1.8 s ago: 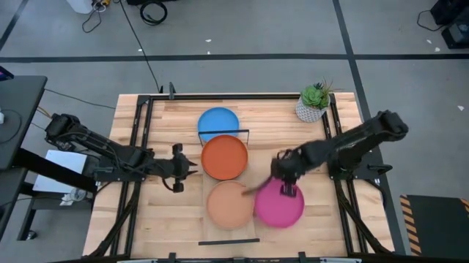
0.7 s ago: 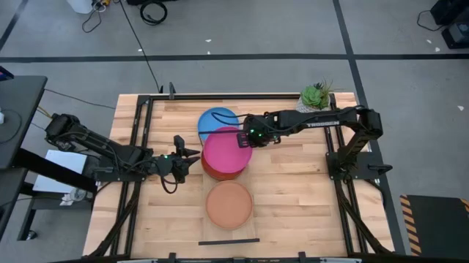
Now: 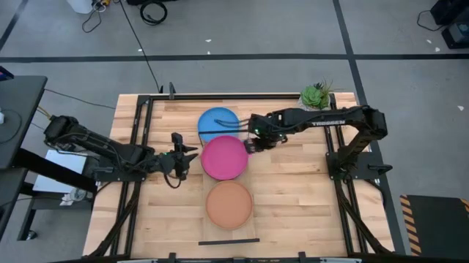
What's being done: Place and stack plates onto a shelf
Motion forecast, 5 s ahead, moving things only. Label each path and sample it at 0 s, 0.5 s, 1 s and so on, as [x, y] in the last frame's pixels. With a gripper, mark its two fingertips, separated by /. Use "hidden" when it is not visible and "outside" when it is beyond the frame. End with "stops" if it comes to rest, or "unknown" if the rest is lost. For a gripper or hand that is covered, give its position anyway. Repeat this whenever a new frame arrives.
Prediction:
blue plate: [218, 126] [218, 126] [218, 126] [218, 126] [218, 126] [218, 126] [218, 126] [219, 126] [215, 122] [211, 112] [206, 96]
robot's left gripper: [198, 149]/[198, 153] [193, 136]/[194, 140] [193, 129]/[194, 133] [199, 129]/[199, 133] [200, 127]/[200, 131] [200, 119]/[201, 124] [196, 120]/[196, 125] [201, 129]/[199, 133] [200, 132]/[200, 132] [199, 129]/[199, 129] [193, 110]/[193, 110]
robot's right gripper: [254, 150]/[258, 149] [273, 140]/[274, 139] [264, 127]/[265, 127] [268, 128]/[269, 128] [272, 134]/[272, 133] [272, 133]/[272, 132] [271, 135]/[272, 134] [271, 135]/[272, 134] [271, 135]/[272, 134] [275, 133]/[275, 132] [275, 132]/[275, 132]

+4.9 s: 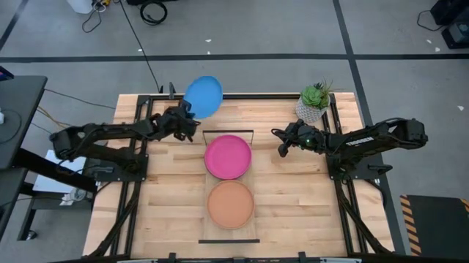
blue plate: [203, 97] [213, 94] [220, 104] [223, 136] [226, 153] stops
robot's left gripper: [194, 116]/[194, 116] [199, 97]/[199, 97] [213, 123]/[213, 123] [209, 154]/[209, 154] [210, 167]/[210, 167] [211, 166]/[211, 167] [212, 159]/[210, 164] [210, 161]/[208, 167] [198, 151]/[199, 157] [199, 156]/[200, 162] [204, 157]/[205, 162]
robot's right gripper: [275, 133]/[275, 132] [275, 132]/[275, 132] [272, 137]/[272, 136] [269, 143]/[270, 142] [269, 145]/[269, 144] [269, 145]/[269, 144] [269, 145]/[269, 144] [268, 144]/[269, 144] [262, 152]/[262, 151] [257, 158]/[257, 157] [260, 161]/[260, 160]

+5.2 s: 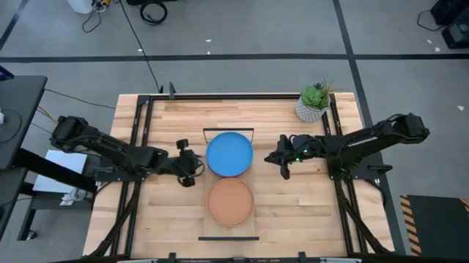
robot's left gripper: [201, 157]/[202, 163] [196, 155]/[197, 161] [192, 154]/[193, 160] [190, 160]/[190, 167] stops
robot's right gripper: [264, 160]/[264, 160] [270, 150]/[270, 150] [282, 134]/[282, 133] [295, 131]/[295, 130] [297, 124]/[297, 123] [292, 130]/[292, 130] stops

